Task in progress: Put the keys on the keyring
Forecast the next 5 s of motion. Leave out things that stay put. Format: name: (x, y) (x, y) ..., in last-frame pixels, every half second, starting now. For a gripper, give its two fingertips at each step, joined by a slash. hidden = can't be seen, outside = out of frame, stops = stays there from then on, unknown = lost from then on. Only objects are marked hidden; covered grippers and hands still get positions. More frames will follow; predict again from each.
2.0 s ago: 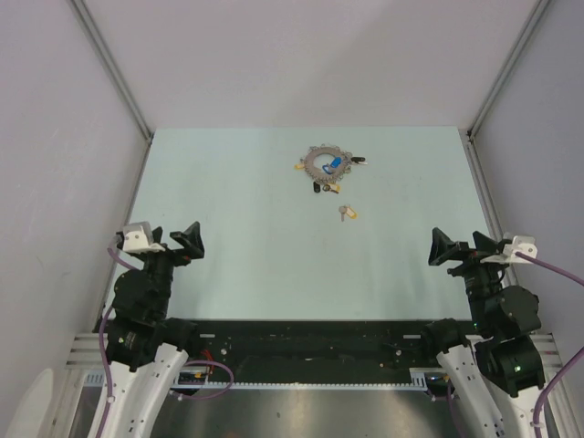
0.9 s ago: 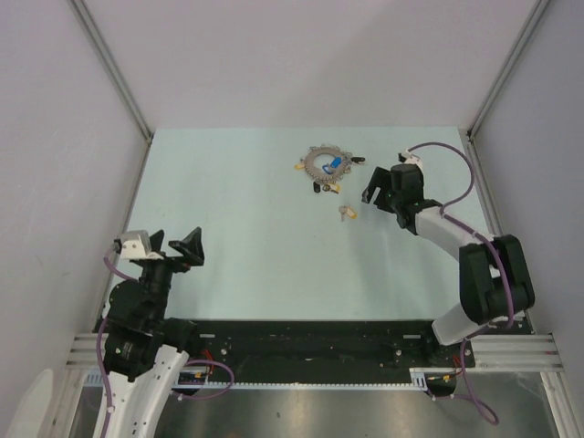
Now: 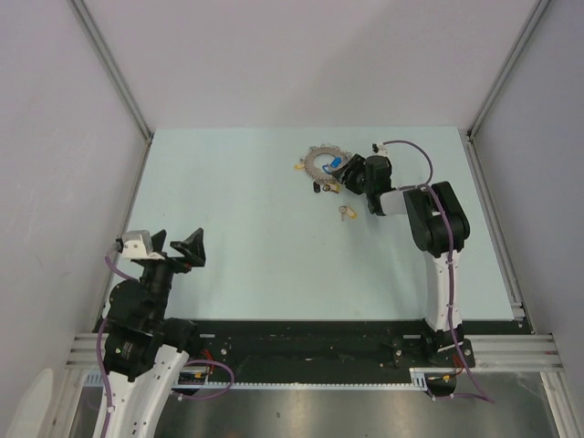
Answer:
metal ring disc with tagged keys: (327, 165) (324, 163) (311, 169) (286, 205) (284, 244) (284, 256) (284, 256) (281, 255) stops
robot's right gripper: (334, 174)/(343, 179) (334, 172)/(338, 175) (325, 180)/(325, 180) (287, 227)/(287, 227) (308, 244)/(320, 237) (299, 271)/(306, 267) (295, 276)/(300, 273) (296, 275)/(300, 274) (293, 275)/(297, 273) stops

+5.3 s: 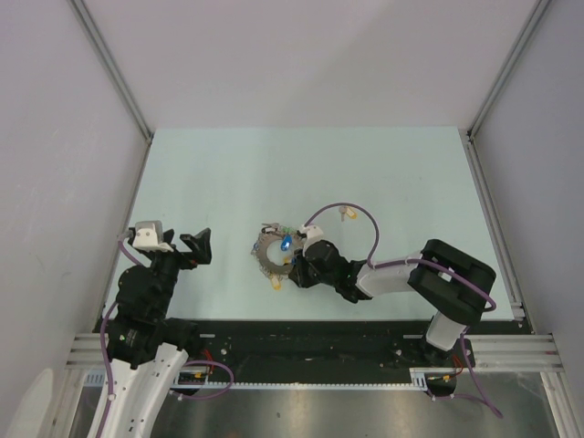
metal ring disc with tagged keys: (279, 253) (280, 253) (293, 265) (309, 264) (313, 266) (310, 272) (309, 275) (309, 270) (308, 265) stops
robot's left gripper: (174, 230)/(207, 228) (178, 228)/(212, 229) (235, 219)/(259, 237) (285, 211)/(292, 240) (303, 234)/(304, 246) (309, 246)/(309, 253) (311, 253)/(311, 253) (308, 259)/(308, 259) (306, 248)/(306, 248) stops
robot's right gripper: (290, 274)/(292, 274) (294, 267)/(294, 267) (298, 249)/(298, 249) (312, 243)/(312, 243) (313, 245)/(313, 245) (311, 247)/(311, 247) (310, 250)/(310, 250) (321, 232)/(324, 227) (308, 254)/(314, 244) (305, 256)/(309, 249) (310, 249)/(315, 243)

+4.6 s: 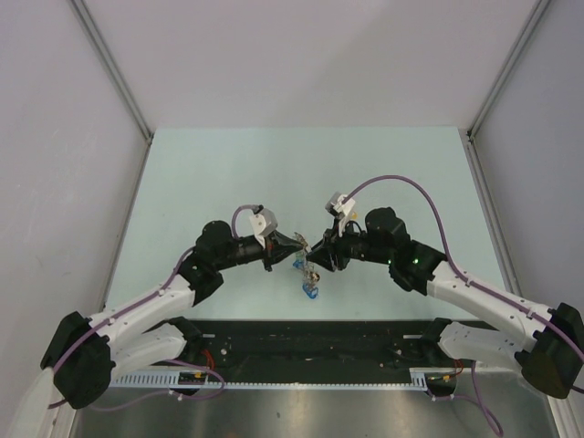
metal ring disc with tagged keys: (306, 264) (306, 264) (308, 263) (310, 264) (310, 267) (309, 263) (308, 269) (308, 269) (310, 268) (307, 274) (306, 276)
robot's right gripper: (307, 256)/(312, 249) (309, 249)/(314, 243) (309, 246)/(309, 246) (313, 259)/(315, 255) (319, 259)/(324, 247) (314, 250)/(317, 238) (312, 249)/(314, 240) (309, 250)/(310, 247) (310, 251)/(310, 251) stops

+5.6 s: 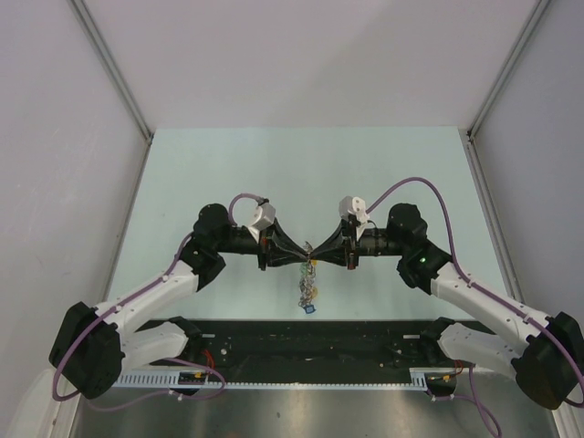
metal ring disc with tagged keys: (308, 276) (300, 265) (292, 252) (283, 242) (281, 244) (277, 241) (275, 240) (274, 242) (272, 240) stops
key with yellow tag: hidden hidden hidden (348, 213) (347, 213) (346, 214) hidden (317, 267) (320, 253) (320, 251) (309, 259)
robot's left gripper: (308, 255)/(308, 258) (307, 257)/(307, 257) (300, 246)/(300, 246) (278, 224)/(278, 224) (272, 222)/(272, 222) (271, 221)/(271, 221) (269, 220)/(269, 220) (267, 220)/(267, 220) stops
robot's right gripper: (310, 254)/(310, 254) (308, 254)/(308, 254) (313, 239)/(318, 224) (344, 208)/(358, 205) (342, 208)/(360, 207) (337, 210)/(351, 208) (328, 226)/(334, 225) (313, 265)/(329, 258) (333, 238)/(344, 233) (329, 242)/(337, 237) (317, 252)/(323, 248)

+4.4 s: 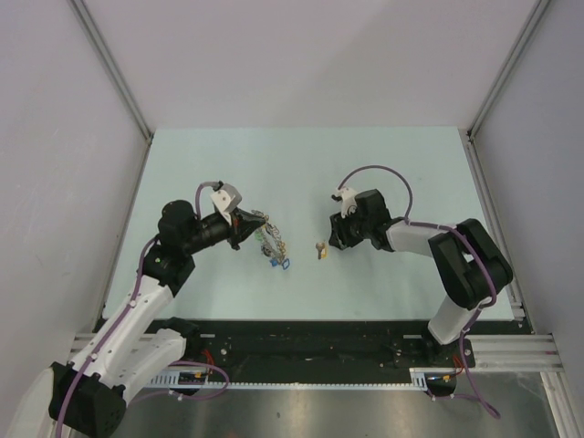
metal ring disc with tagged keys: (271, 240) (270, 240) (270, 240) (270, 240) (269, 240) (269, 240) (269, 240) (269, 240) (270, 240) (274, 244) (284, 246)
key with yellow tag: (321, 250) (310, 258) (305, 262) (304, 262) (304, 262) (304, 262) (304, 262) (303, 262) (301, 262) (310, 251) (319, 243)
robot's left gripper: (264, 219)/(264, 219) (264, 220)/(264, 220) (263, 219)/(263, 219) (263, 219)/(263, 219) (263, 219)/(263, 219) (262, 219)/(262, 219) (263, 220)/(263, 220) (263, 220)/(263, 220) (263, 220)/(263, 220) (266, 224)/(266, 224) (279, 219)/(279, 219)
robot's right gripper: (330, 242)/(338, 237) (318, 249)/(325, 245) (301, 267)/(305, 264) (317, 247)/(322, 241) (314, 256)/(317, 249) (313, 258)/(316, 252) (312, 257)/(313, 255) (311, 259)/(311, 258) (310, 258)/(310, 258) (309, 246)/(309, 246) (320, 236)/(320, 236)

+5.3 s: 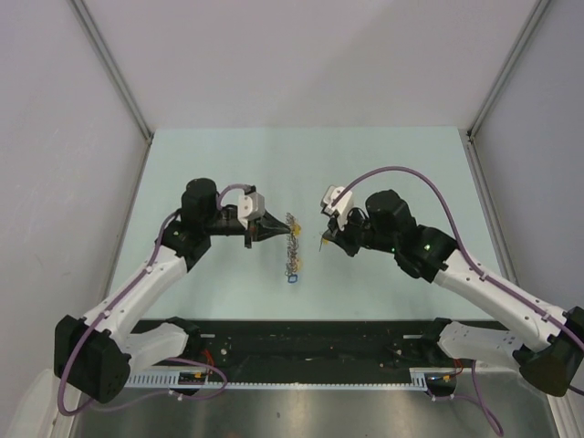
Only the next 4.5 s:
metal ring disc with tagged keys: (293, 246) (301, 260) (304, 265) (304, 267) stops
key with yellow tag: (324, 241) (316, 247) (311, 250) stops
robot's left gripper: (290, 230)/(290, 230) (302, 244)/(302, 244) (304, 246)/(304, 246) (304, 249)/(304, 249) (304, 251)/(304, 251) stops
robot's right gripper: (324, 235)/(324, 235) (315, 251)/(315, 251) (316, 250)/(316, 250) (314, 251)/(314, 251) (314, 253)/(314, 253) stops

